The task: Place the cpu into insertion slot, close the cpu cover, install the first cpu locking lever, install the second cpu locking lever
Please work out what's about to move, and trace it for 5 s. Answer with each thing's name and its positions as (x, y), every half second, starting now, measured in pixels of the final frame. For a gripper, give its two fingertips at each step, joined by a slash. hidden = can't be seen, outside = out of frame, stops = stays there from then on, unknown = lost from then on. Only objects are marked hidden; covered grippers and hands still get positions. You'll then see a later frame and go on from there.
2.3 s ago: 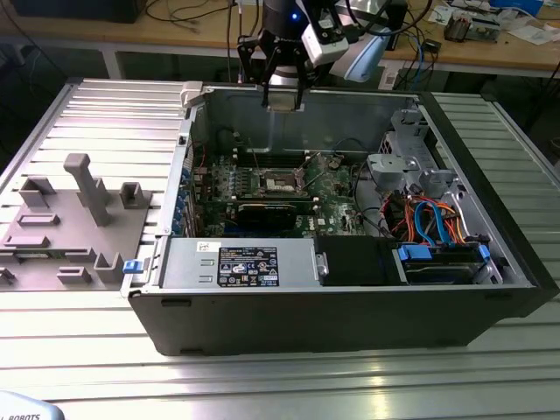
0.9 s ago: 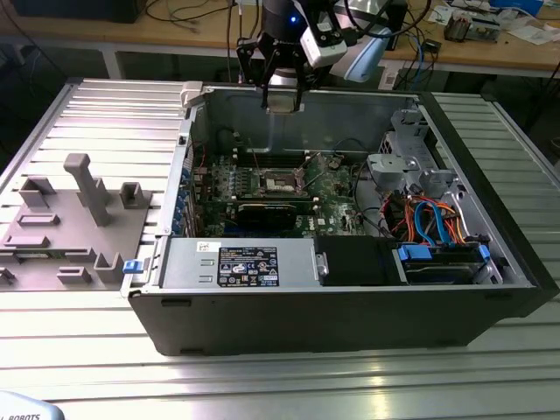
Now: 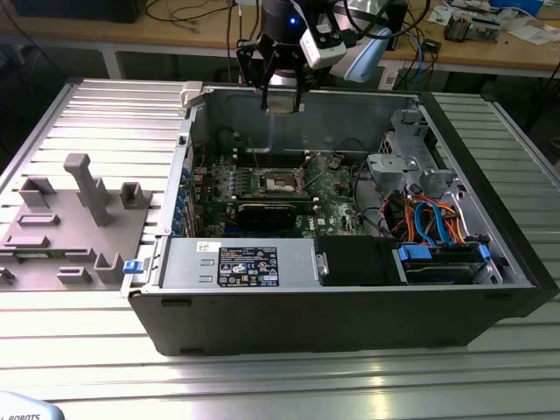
silver CPU chip: (280, 105) (280, 106) (280, 107) (279, 108) (279, 110) (279, 112) (278, 115) (278, 117) stops
gripper: (294, 109)/(266, 107) (294, 109)/(266, 108) (293, 110)/(266, 108) (293, 111)/(266, 109) (293, 113)/(265, 111) (292, 115)/(265, 113) (292, 117)/(265, 116) (292, 120)/(265, 119) stops

